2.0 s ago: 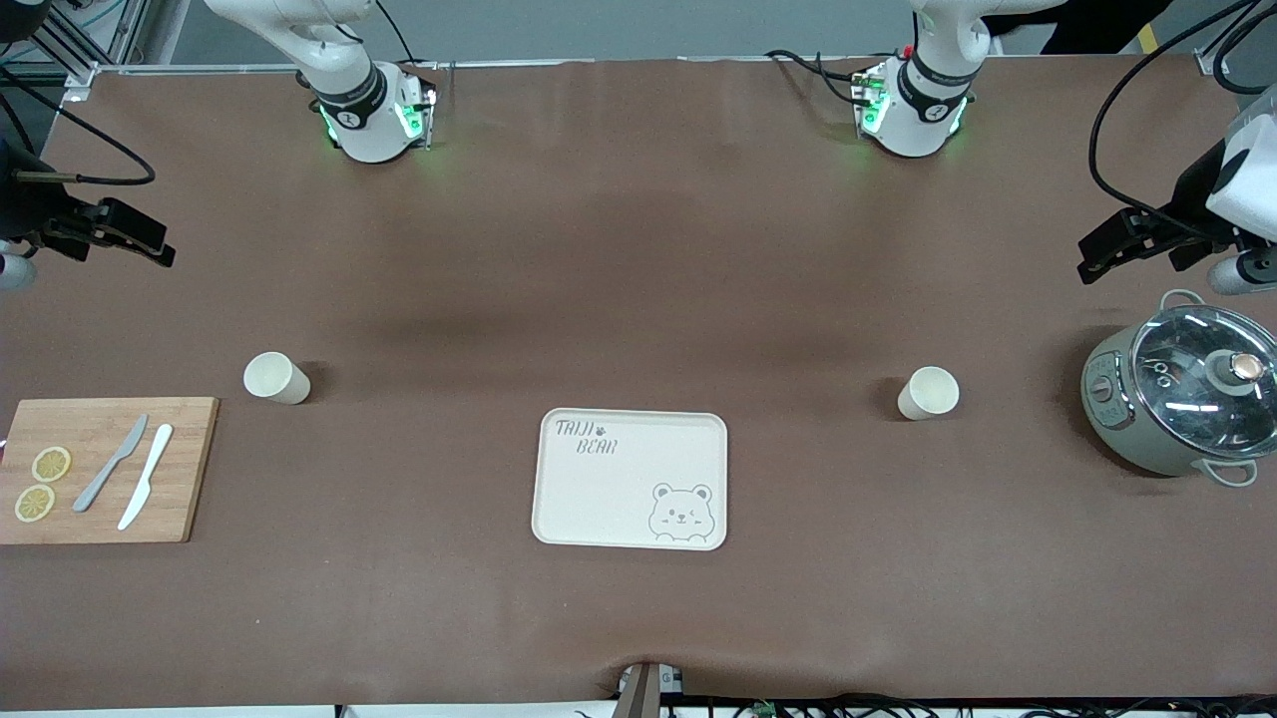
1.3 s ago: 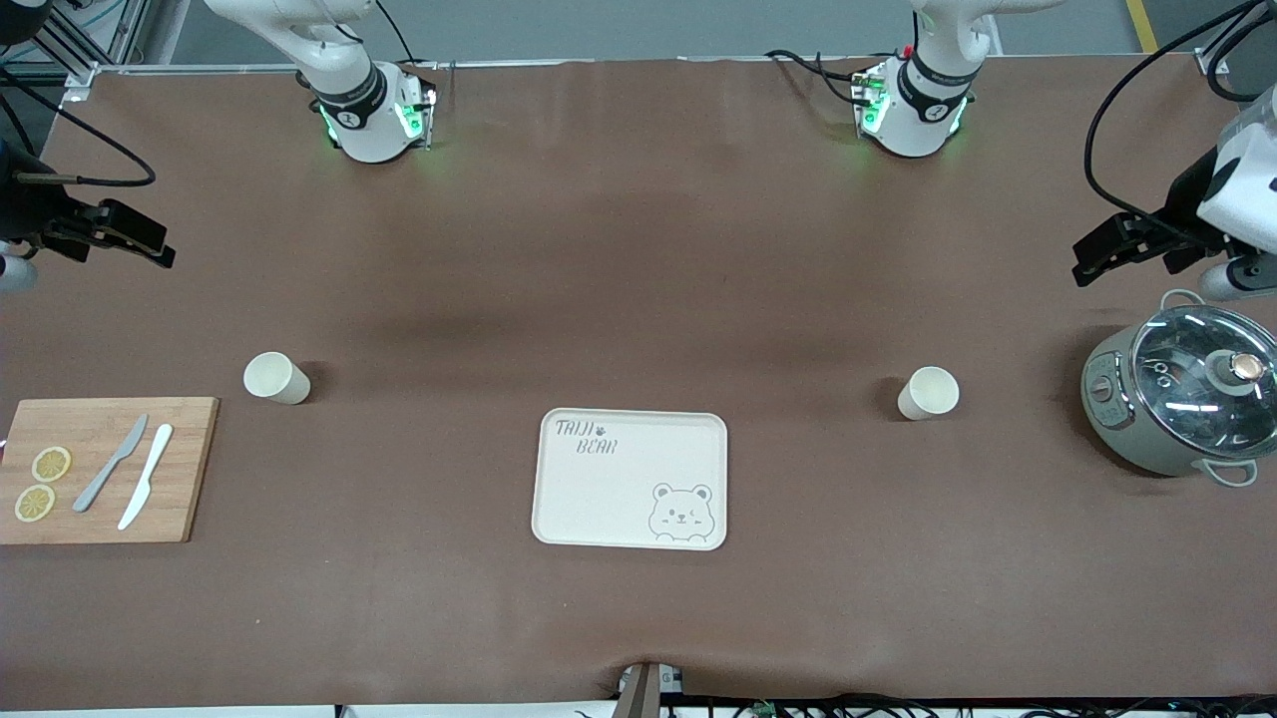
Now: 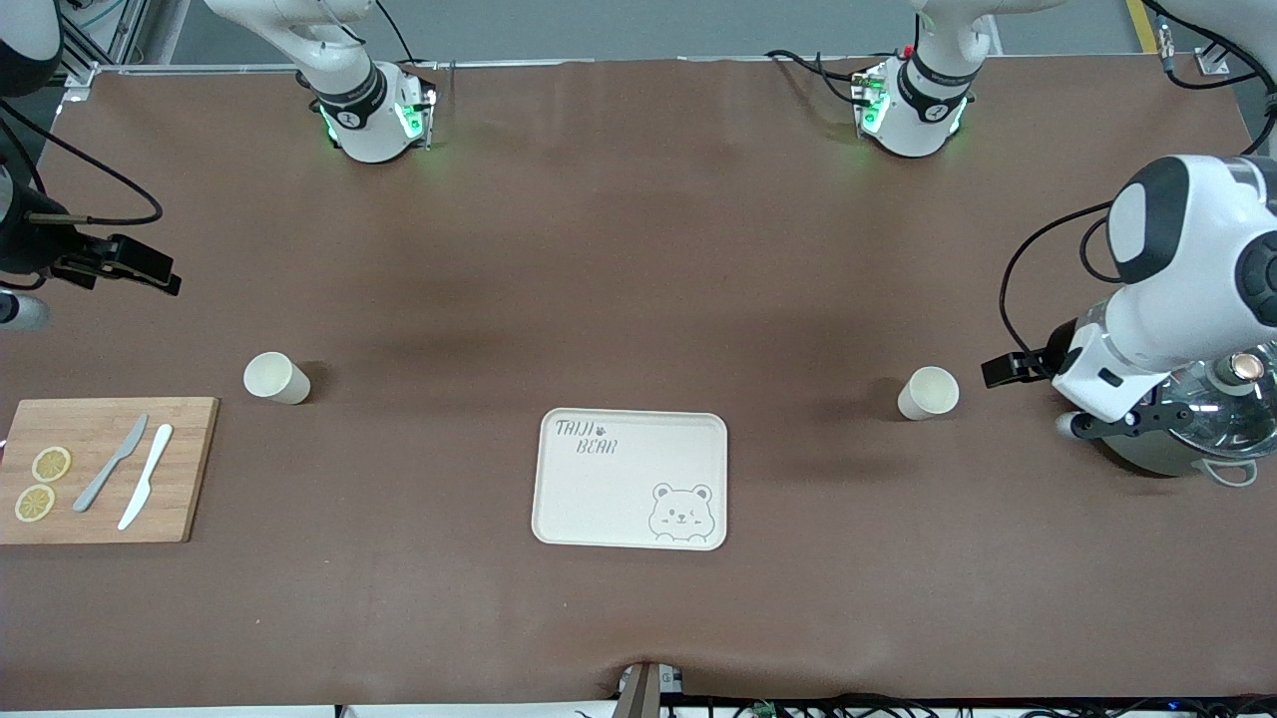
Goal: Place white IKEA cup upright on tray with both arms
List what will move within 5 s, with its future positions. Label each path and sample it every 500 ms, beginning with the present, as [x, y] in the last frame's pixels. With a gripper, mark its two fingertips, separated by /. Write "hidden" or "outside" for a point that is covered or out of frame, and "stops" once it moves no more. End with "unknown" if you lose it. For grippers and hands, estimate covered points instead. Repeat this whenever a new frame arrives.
white cup: [928, 393] [928, 393] [928, 393] [928, 393] [928, 393] [914, 405] [899, 418] [867, 436] [815, 458] [760, 465] [716, 457]
robot's left gripper: [989, 381]/[1054, 373] [963, 393]/[1023, 386] [949, 391]/[1002, 383] [944, 388]/[982, 383] [944, 391]/[962, 389] [947, 396]/[949, 396] [930, 415]/[932, 415] [885, 431]/[887, 430] [836, 456]/[837, 456] [776, 460]/[778, 460] [732, 451]/[733, 451]
robot's right gripper: [98, 282]/[175, 287] [104, 310]/[179, 317] [137, 352]/[204, 361] [161, 373]/[221, 384] [193, 373]/[249, 384] [241, 376]/[289, 385] [264, 382]/[300, 389] [233, 384]/[271, 390] [228, 379]/[255, 383] [258, 376]/[259, 376] [247, 381]/[248, 381]

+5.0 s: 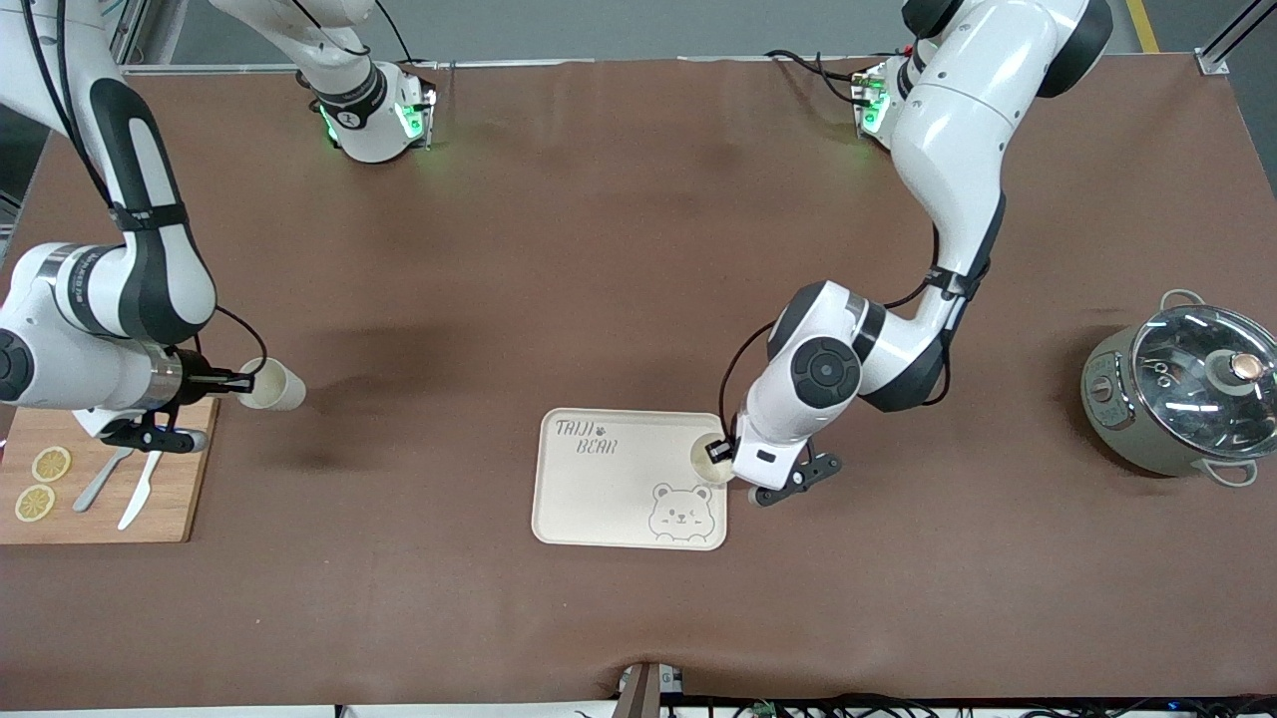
white cup: [271, 385] [363, 392] [436, 402] [506, 412] [575, 422] [576, 447] stops
robot's left gripper: [730, 451]/[732, 450] [709, 448]/[711, 447] [704, 462]/[727, 450] [742, 486]/[793, 459] [820, 495]/[878, 473] [905, 485]/[970, 467] [1001, 459]/[1071, 444] [1039, 406]/[1114, 389] [1035, 330]/[1117, 319] [1024, 279]/[1108, 273] [1027, 255]/[1111, 251]
robot's right gripper: [248, 382]/[250, 382] [341, 386]/[342, 386] [430, 393]/[431, 394] [510, 413]/[511, 414] [567, 414]/[568, 415] [556, 434]/[558, 435] [551, 432]/[558, 437] [529, 417]/[571, 441] [462, 396]/[515, 429] [334, 370]/[393, 402] [200, 339]/[267, 354]

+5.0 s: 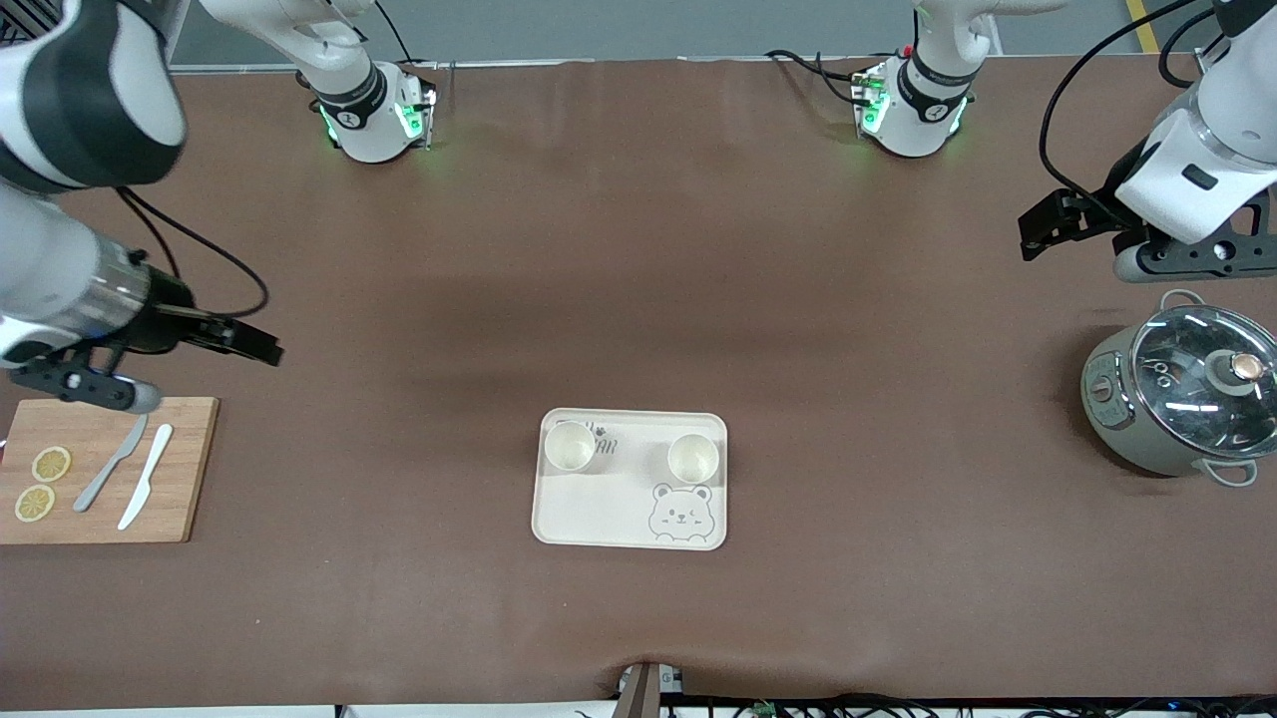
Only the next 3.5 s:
robot's left gripper: [1027, 254]/[1110, 251] [1026, 278]/[1109, 275] [1038, 286]/[1122, 283] [1044, 274]/[1129, 270] [1032, 256]/[1115, 252] stops
robot's right gripper: [214, 341]/[280, 357] [102, 307]/[177, 309] [78, 277]/[161, 272] stops

